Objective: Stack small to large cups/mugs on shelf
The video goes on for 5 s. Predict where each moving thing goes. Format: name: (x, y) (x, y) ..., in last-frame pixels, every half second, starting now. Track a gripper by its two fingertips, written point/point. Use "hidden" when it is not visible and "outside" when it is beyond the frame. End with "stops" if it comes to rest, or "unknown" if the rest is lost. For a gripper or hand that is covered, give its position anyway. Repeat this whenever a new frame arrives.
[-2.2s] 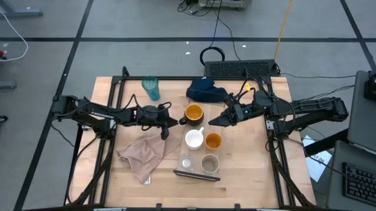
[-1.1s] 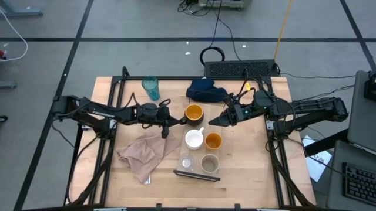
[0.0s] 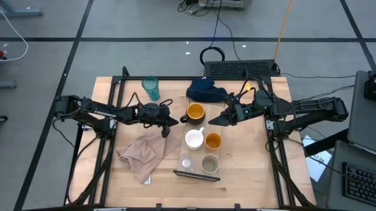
translucent teal tumbler: (151, 88) (151, 88) (151, 88) (151, 88) (151, 88) (151, 88) (151, 88) (150, 87) (151, 88) (160, 101) (168, 127)
robot's left gripper: (179, 123)/(179, 123) (168, 113)/(169, 114) (156, 100)/(156, 102) (142, 86)/(145, 94) (144, 85)/(145, 92) (149, 83)/(150, 91) (151, 86)/(152, 93) (150, 88)/(150, 88) (151, 88)/(151, 88) (153, 99)/(153, 99) (154, 122)/(154, 122)
robot's right gripper: (209, 122)/(209, 122) (210, 122)/(209, 122) (211, 128)/(210, 128) (210, 136)/(209, 135) (207, 144)/(206, 143) (207, 143)/(206, 141) (208, 146)/(206, 144) (208, 146)/(207, 145) (207, 143)/(206, 141) (203, 132)/(201, 128) (196, 143)/(197, 138)

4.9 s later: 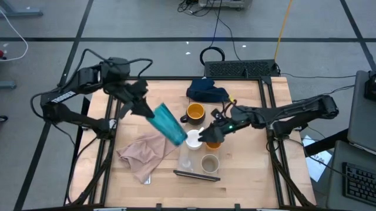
translucent teal tumbler: (167, 124) (173, 140) (179, 147) (185, 147) (191, 148) (195, 149) (199, 150) (200, 150) (200, 150) (200, 151) (198, 142)
robot's left gripper: (154, 117)/(154, 117) (157, 133)/(157, 133) (168, 140)/(168, 140) (175, 141)/(175, 141) (180, 140)/(180, 140) (182, 135)/(181, 136) (188, 138)/(188, 138) (188, 137)/(188, 137) (190, 133)/(190, 133) (192, 128)/(191, 129) (187, 120)/(186, 120)
robot's right gripper: (198, 139)/(199, 135) (198, 149)/(194, 145) (199, 149)/(194, 146) (201, 156)/(195, 153) (202, 158)/(195, 155) (204, 161)/(196, 158) (204, 161)/(196, 159) (205, 162)/(198, 160) (206, 162)/(198, 161) (204, 164)/(196, 163) (204, 162)/(195, 160)

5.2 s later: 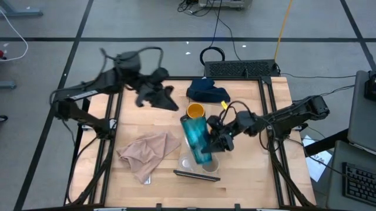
translucent teal tumbler: (197, 139) (208, 119) (218, 103) (221, 96) (223, 97) (225, 100) (224, 102) (221, 104) (218, 106) stops
robot's left gripper: (178, 110)/(177, 111) (151, 89)/(150, 90) (150, 86)/(149, 88) (150, 84)/(150, 85) stops
robot's right gripper: (201, 152)/(192, 149) (201, 131)/(197, 122) (209, 116)/(210, 104) (210, 107)/(216, 95) (214, 104)/(222, 93) (213, 106)/(221, 97) (216, 111)/(224, 102) (212, 114)/(220, 106) (209, 116)/(217, 108) stops

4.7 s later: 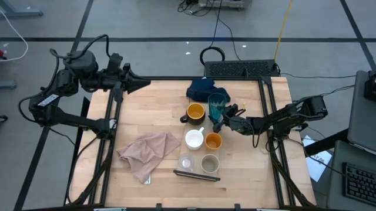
robot's left gripper: (151, 81)/(151, 82) (151, 82)/(151, 83) (151, 81)/(151, 82) (151, 82)/(151, 83) (151, 84)/(151, 85) (151, 82)/(151, 83) (151, 78)/(151, 80) (151, 76)/(151, 77) (150, 78)/(149, 79) (144, 83)/(144, 84) (142, 93)/(142, 93)
robot's right gripper: (208, 115)/(217, 107) (208, 115)/(217, 107) (208, 119)/(216, 110) (209, 121)/(217, 112) (213, 122)/(221, 112) (217, 124)/(221, 114) (231, 114)/(227, 106) (255, 112)/(243, 104) (270, 104)/(270, 104) (263, 97)/(263, 97) (248, 104)/(248, 104)

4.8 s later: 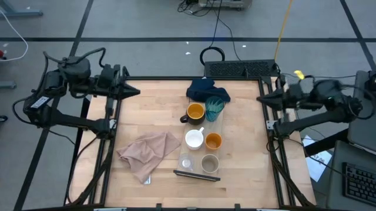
robot's left gripper: (140, 92)/(140, 92) (139, 97)/(139, 97) (148, 104)/(148, 104) (154, 115)/(154, 115) (152, 129)/(152, 129) (152, 135)/(152, 136) (152, 135)/(152, 136) (156, 127)/(156, 127) (156, 126)/(156, 126) (156, 126)/(156, 126) (150, 122)/(150, 122)
robot's right gripper: (255, 99)/(255, 99) (248, 103)/(248, 103) (239, 109)/(239, 109) (232, 115)/(232, 115) (229, 126)/(229, 126) (230, 131)/(230, 131) (230, 128)/(230, 128) (229, 127)/(229, 127) (230, 117)/(230, 117) stops

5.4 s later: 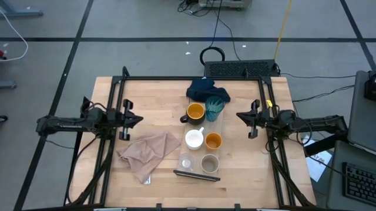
robot's left gripper: (144, 119)/(144, 119) (147, 122)/(147, 123) (150, 127)/(150, 127) (150, 126)/(150, 126) stops
robot's right gripper: (235, 116)/(235, 116) (233, 121)/(233, 121) (235, 119)/(235, 119) (235, 121)/(235, 121) stops

